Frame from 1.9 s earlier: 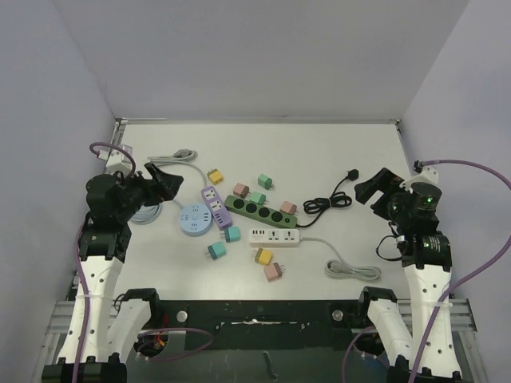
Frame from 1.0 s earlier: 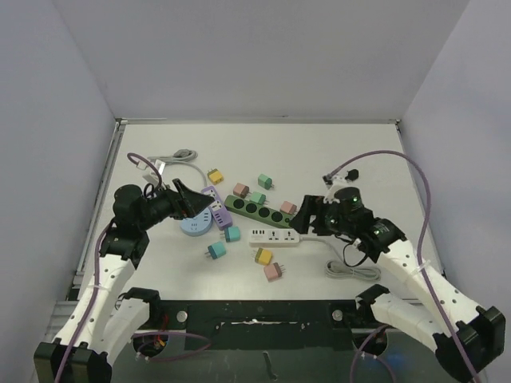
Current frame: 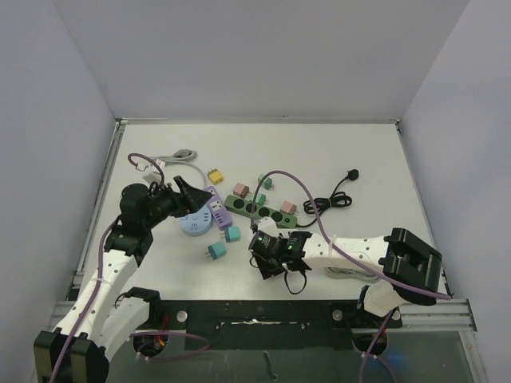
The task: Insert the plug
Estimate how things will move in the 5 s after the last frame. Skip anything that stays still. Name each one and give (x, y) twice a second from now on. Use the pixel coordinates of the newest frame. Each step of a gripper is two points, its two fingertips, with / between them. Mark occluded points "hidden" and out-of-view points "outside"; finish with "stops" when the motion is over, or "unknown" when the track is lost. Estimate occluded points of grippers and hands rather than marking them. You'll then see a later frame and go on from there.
pink plug adapter: hidden (270, 252) (270, 205) (268, 194) (264, 191) (257, 193) (254, 198) (257, 195) (247, 185) (242, 189) (241, 191)
robot's left gripper: (198, 197)/(211, 194) (208, 197)/(220, 196) (252, 185)/(260, 203) (267, 187)/(271, 210) (268, 188)/(272, 199) (257, 192)/(263, 200) (257, 196)/(263, 205) (231, 186)/(250, 198) (175, 193)/(198, 192) (168, 199)/(191, 198) (168, 201)/(191, 200)
robot's right gripper: (265, 273)/(276, 268) (266, 253)/(276, 251) (274, 198)/(277, 200) (273, 193)/(272, 196) (267, 191)/(271, 195) (258, 194)/(272, 193) (254, 201)/(266, 200) (257, 198)/(262, 196) (244, 186)/(247, 182) (239, 191)/(241, 187) (240, 198)/(242, 194)

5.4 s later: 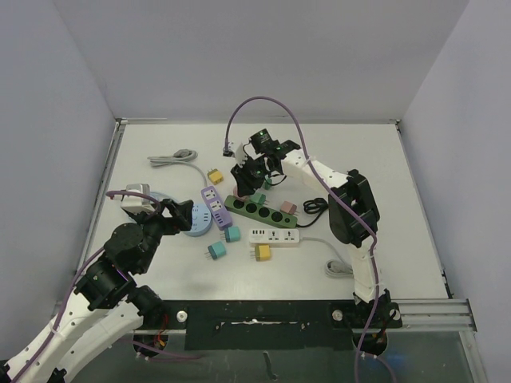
robot's left gripper: (168, 202)/(191, 201) (168, 202)/(192, 201) (169, 202)/(192, 201) (169, 202)/(193, 201) (170, 202)/(193, 201) (170, 203)/(194, 201) (178, 204)/(203, 204) (187, 204)/(210, 204) (192, 205)/(215, 205) (193, 206)/(215, 206) (209, 205)/(229, 205)
robot's right gripper: (238, 195)/(240, 191) (239, 196)/(241, 193) (238, 198)/(240, 194) (238, 201)/(240, 196) (237, 204)/(240, 200) (236, 202)/(238, 198) (237, 189)/(251, 179) (265, 176)/(280, 170) (260, 179)/(272, 173) (259, 184)/(263, 181) (262, 177)/(267, 175)

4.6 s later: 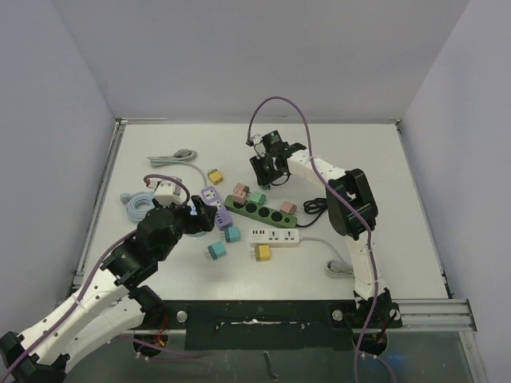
green plug adapter: (265, 182) (255, 181) (244, 181) (239, 180) (242, 189) (247, 207) (247, 215) (257, 204) (259, 198) (255, 199) (253, 200)
robot's left gripper: (193, 207)/(216, 207) (215, 203)/(233, 203) (240, 193)/(248, 195) (240, 189)/(242, 191) (240, 194)/(243, 196) (244, 213)/(247, 218) (244, 219)/(247, 224) (202, 202)/(220, 208) (181, 205)/(201, 206) stops
robot's right gripper: (259, 184)/(263, 181) (261, 172)/(265, 170) (240, 183)/(242, 181) (240, 186)/(240, 184) (243, 195)/(244, 185) (247, 207)/(247, 188) (249, 219)/(248, 211) (255, 199)/(257, 194) (252, 196)/(254, 192) (249, 198)/(251, 194) (247, 201)/(250, 197)

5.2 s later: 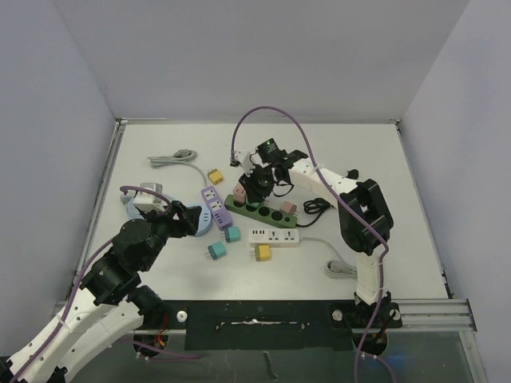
robot's left gripper: (181, 206)/(200, 207) (181, 206)/(200, 207) (179, 205)/(199, 206) (180, 206)/(200, 207) (181, 206)/(201, 207) (181, 206)/(201, 207) (182, 207)/(202, 207) (186, 208)/(207, 209) (192, 209)/(212, 210) (195, 211)/(216, 212) (204, 213)/(223, 214)
robot's right gripper: (249, 201)/(251, 197) (248, 203)/(250, 198) (247, 207)/(249, 202) (248, 209)/(253, 201) (247, 209)/(253, 201) (249, 209)/(252, 204) (247, 206)/(251, 202) (253, 180)/(270, 174) (276, 206)/(295, 205) (279, 209)/(296, 209) (281, 204)/(295, 206)

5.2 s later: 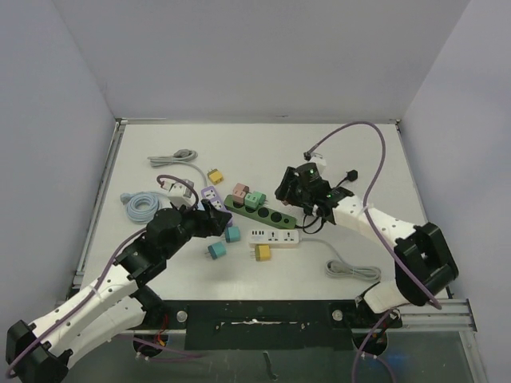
pink plug adapter: (287, 199) (262, 199) (253, 199) (249, 202) (247, 207) (251, 218) (255, 218) (259, 212) (267, 205) stops
robot's left gripper: (212, 213)/(230, 214) (237, 203)/(252, 206) (244, 205)/(257, 208) (250, 204)/(254, 206) (244, 216)/(248, 218) (247, 222)/(250, 225) (248, 230)/(250, 233) (218, 212)/(233, 218) (181, 212)/(199, 212) (171, 218)/(189, 215) (167, 217)/(186, 214)
robot's right gripper: (276, 194)/(289, 199) (255, 194)/(262, 203) (249, 193)/(254, 203) (243, 194)/(253, 205) (264, 200)/(274, 190) (255, 226)/(251, 209) (253, 234)/(250, 227) (259, 217)/(259, 213) (267, 206)/(270, 202) (263, 207)/(266, 203) (262, 209)/(265, 205)

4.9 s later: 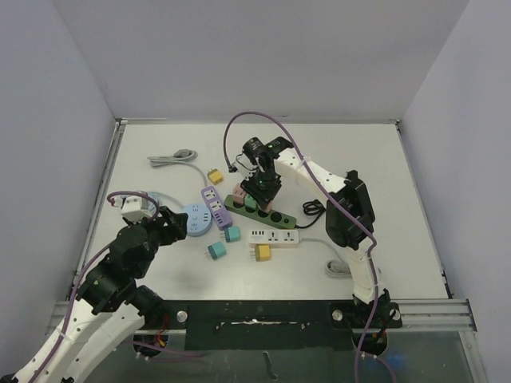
robot's left gripper: (168, 217)/(186, 214) (167, 218)/(186, 214) (168, 218)/(186, 214) (168, 218)/(186, 215) (168, 218)/(187, 215) (169, 219)/(187, 215) (171, 219)/(191, 216) (193, 223)/(213, 224) (199, 225)/(218, 223) (198, 228)/(216, 225) (199, 233)/(217, 228)
robot's right gripper: (263, 209)/(266, 204) (263, 209)/(266, 205) (263, 208)/(266, 204) (263, 210)/(265, 205) (263, 212)/(265, 207) (263, 214)/(266, 209) (260, 213)/(264, 208) (260, 197)/(279, 191) (254, 250)/(274, 248) (252, 249)/(265, 248) (253, 254)/(265, 252)

